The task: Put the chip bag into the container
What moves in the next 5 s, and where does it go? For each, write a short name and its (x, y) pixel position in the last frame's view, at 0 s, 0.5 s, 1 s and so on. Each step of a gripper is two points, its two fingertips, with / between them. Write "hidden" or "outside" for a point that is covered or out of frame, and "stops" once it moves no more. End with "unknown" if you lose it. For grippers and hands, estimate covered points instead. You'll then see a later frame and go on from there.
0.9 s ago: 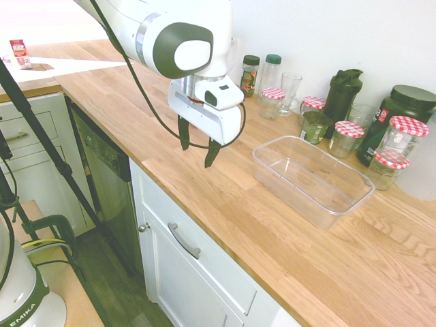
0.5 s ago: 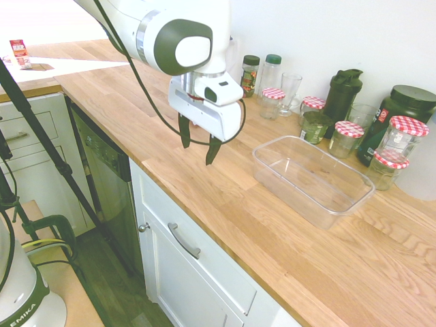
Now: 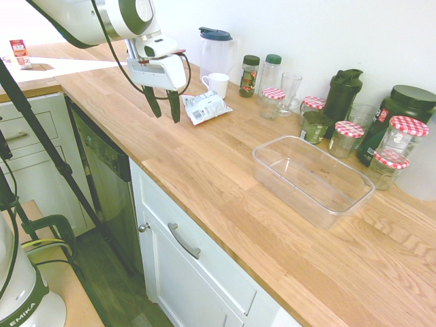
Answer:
white and red chip bag: (206, 108) (206, 108) (206, 108) (206, 108) (209, 109) (213, 100) (243, 73) (292, 94) (315, 144) (314, 162) (314, 163)
gripper: (178, 118)/(161, 114) (185, 95)/(170, 98) (201, 99)/(187, 104) (201, 98)/(189, 102) (198, 104)/(192, 107) (204, 96)/(197, 99) (232, 56)/(232, 56) (288, 86)/(288, 86) (304, 138)/(304, 138) (301, 156)/(301, 156) (302, 156)/(300, 155)

